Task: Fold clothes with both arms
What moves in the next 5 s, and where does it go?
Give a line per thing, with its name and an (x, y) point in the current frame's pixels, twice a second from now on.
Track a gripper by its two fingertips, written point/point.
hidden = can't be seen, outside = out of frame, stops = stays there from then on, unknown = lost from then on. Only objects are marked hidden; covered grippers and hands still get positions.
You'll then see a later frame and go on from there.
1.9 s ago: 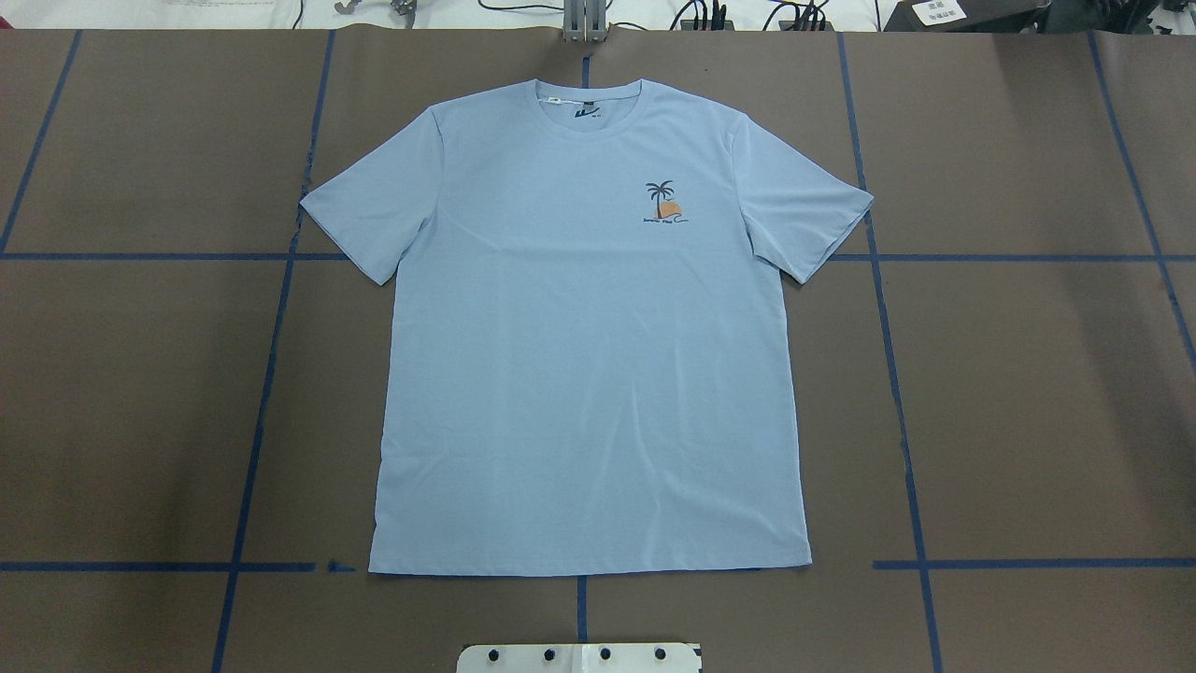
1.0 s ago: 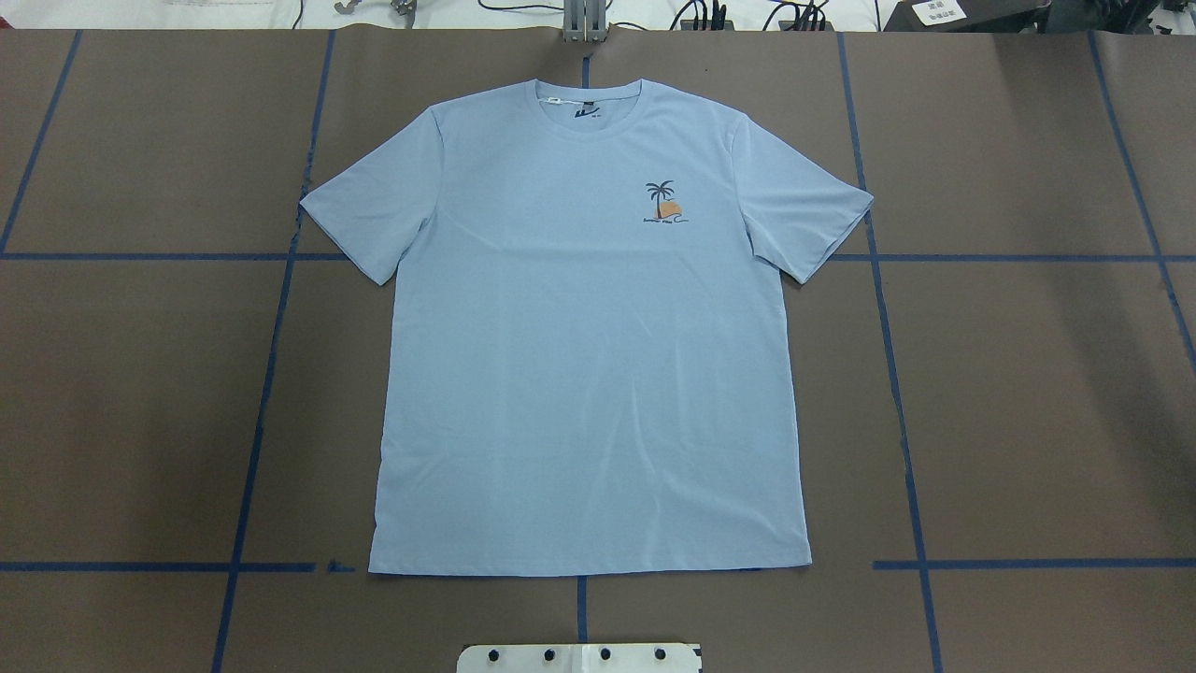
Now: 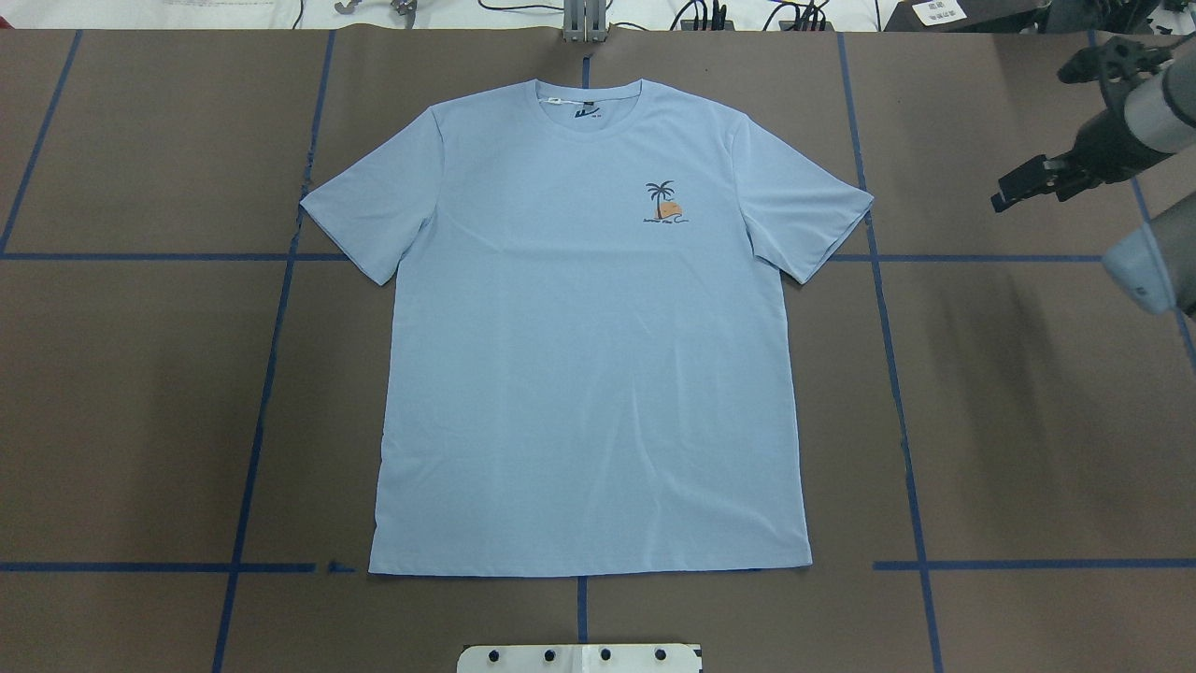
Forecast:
robot's right gripper: (998, 205)/(1057, 194) (893, 194)/(950, 183) (837, 192)/(894, 179) (830, 206)/(884, 194) (839, 210)/(886, 199) (855, 208)/(868, 205) (848, 192)/(848, 192) (742, 203)/(742, 203) (648, 165)/(648, 165) (622, 167)/(647, 167) (614, 177)/(678, 182)

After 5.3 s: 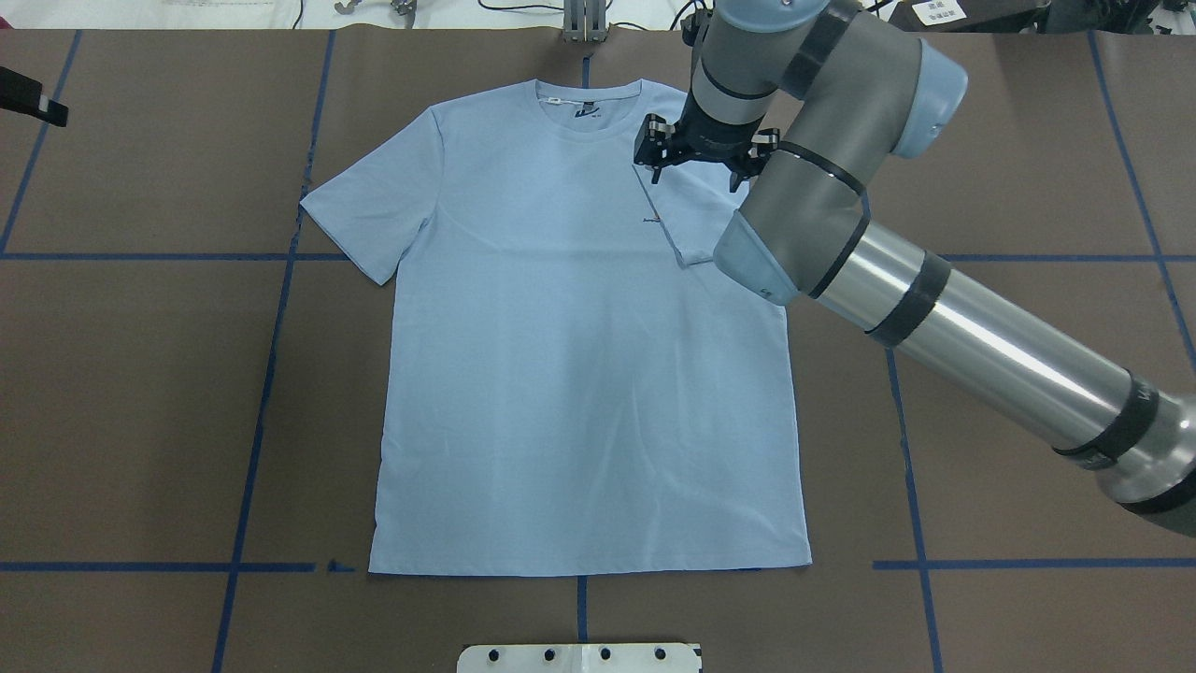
robot's left gripper: outside/(62, 119) (158, 162)/(224, 154) (247, 192)/(307, 179) (273, 191)/(332, 180) (285, 196)/(341, 186) (292, 197)/(338, 189) (304, 195)/(330, 190) (318, 190)/(325, 189) (335, 191)/(336, 191) (429, 189)/(430, 188) (499, 168)/(500, 168)
robot's right gripper: (655, 179)/(726, 187) (760, 177)/(834, 180) (804, 176)/(877, 175) (805, 178)/(877, 177) (804, 178)/(876, 177) (803, 177)/(875, 177) (804, 178)/(876, 177) (805, 177)/(877, 177) stops

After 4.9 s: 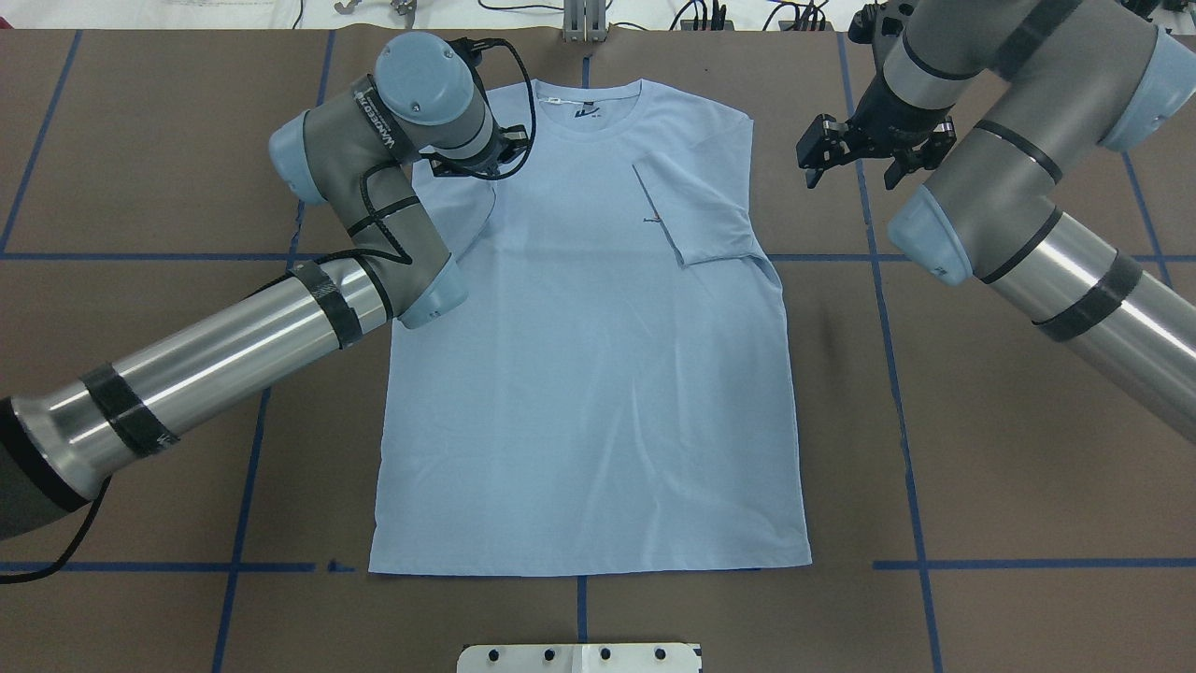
robot's left gripper: (494, 169)/(494, 169) (509, 170)/(509, 170) (508, 169)/(521, 165) (491, 174)/(544, 160) (428, 218)/(492, 204) (350, 292)/(419, 282) (327, 340)/(398, 333) stops
robot's right gripper: (811, 183)/(883, 184) (809, 188)/(881, 188) (805, 191)/(876, 190) (804, 193)/(874, 193) (822, 240)/(895, 241) (867, 381)/(943, 381) (806, 513)/(880, 514) (774, 552)/(847, 552) (756, 552)/(828, 552) (765, 545)/(819, 545) (785, 540)/(800, 541)

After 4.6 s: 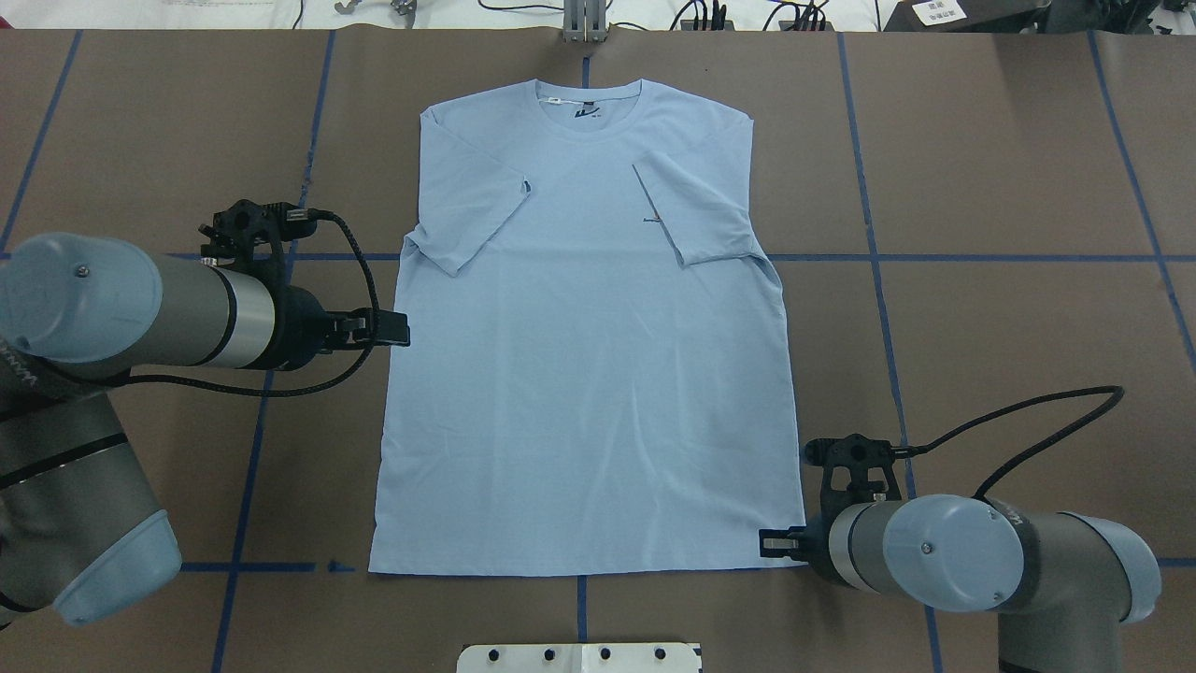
robot's left gripper: (335, 342)/(406, 336) (336, 343)/(406, 337) (337, 345)/(407, 339) (337, 344)/(408, 339) (337, 344)/(408, 339) (337, 345)/(408, 340) (353, 378)/(424, 365) (388, 532)/(461, 507) (371, 573)/(446, 553) (352, 563)/(427, 546) (352, 564)/(422, 549)
robot's right gripper: (771, 542)/(812, 543) (786, 540)/(800, 540) (779, 539)/(823, 540) (779, 540)/(836, 541) (792, 541)/(821, 542) (806, 540)/(807, 540) (796, 540)/(797, 540) (790, 539)/(792, 539) stops

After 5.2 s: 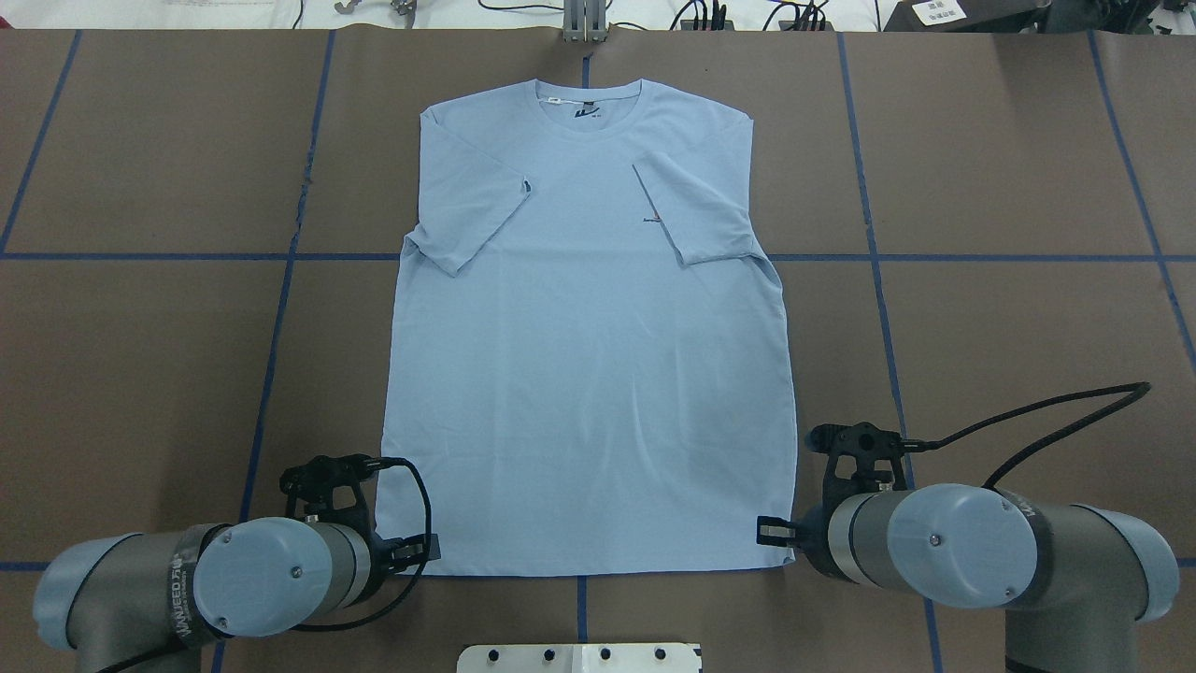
light blue t-shirt: (587, 336) (585, 338) (583, 341) (589, 346) (602, 387) (597, 442) (591, 439) (587, 375) (582, 346) (572, 320) (563, 300)
robot's left gripper: (353, 565)/(422, 550) (369, 562)/(413, 552) (392, 554)/(395, 554) (405, 559)/(407, 558) (418, 592)/(420, 592) outside (372, 653)/(375, 653) (366, 473)/(368, 473) (364, 362)/(366, 361) (366, 258)/(368, 258) (365, 218)/(367, 217)
robot's right gripper: (786, 534)/(787, 534) (786, 532)/(788, 532) (788, 527)/(790, 527) (801, 530)/(802, 530) (832, 578)/(834, 579) (853, 635)/(855, 635) (837, 580)/(838, 580) (796, 436)/(798, 437) (787, 323)/(788, 323) (754, 241)/(755, 241) (745, 192)/(746, 192)

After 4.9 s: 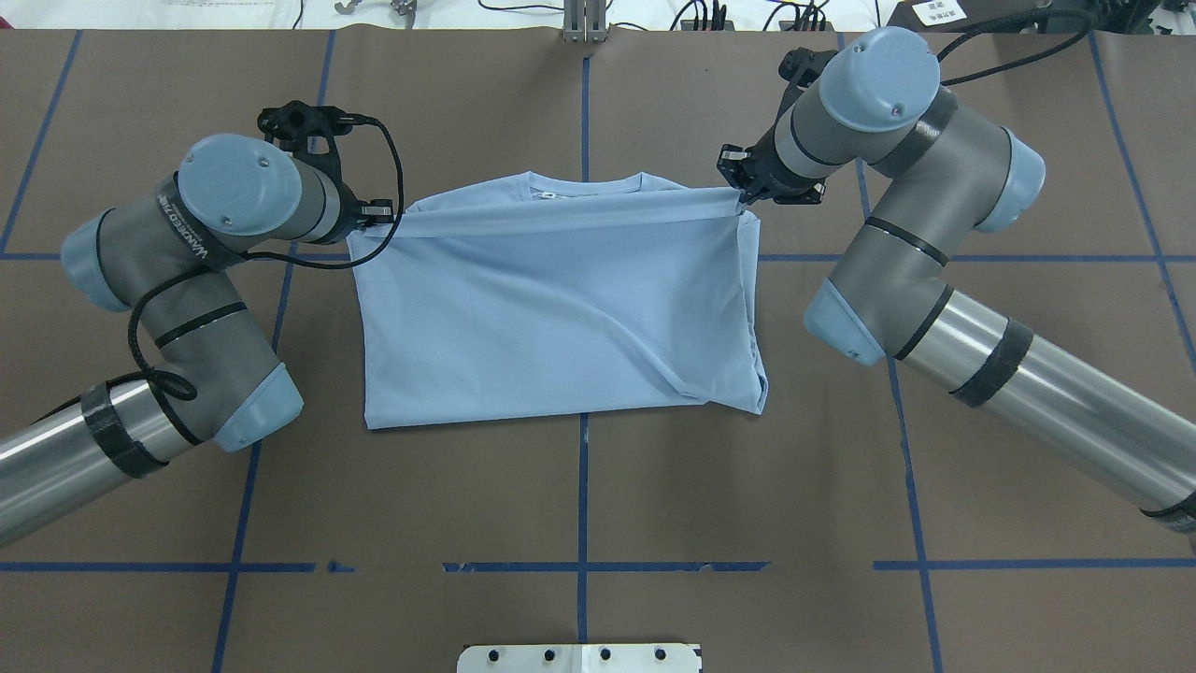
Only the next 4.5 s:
robot's left gripper: (361, 220)/(363, 220) (390, 207)/(393, 207) (403, 201)/(405, 201) (404, 193)/(406, 193) (397, 191)/(400, 191) (391, 189)/(417, 187) (379, 179)/(444, 175) (372, 179)/(438, 174) stops
robot's right gripper: (745, 197)/(746, 198) (739, 180)/(740, 181) (737, 152)/(738, 153) (752, 158)/(753, 159) (750, 166)/(752, 167) (738, 162)/(763, 171) (729, 171)/(785, 193) (761, 297)/(825, 316) (752, 371)/(816, 384) (743, 373)/(797, 383)

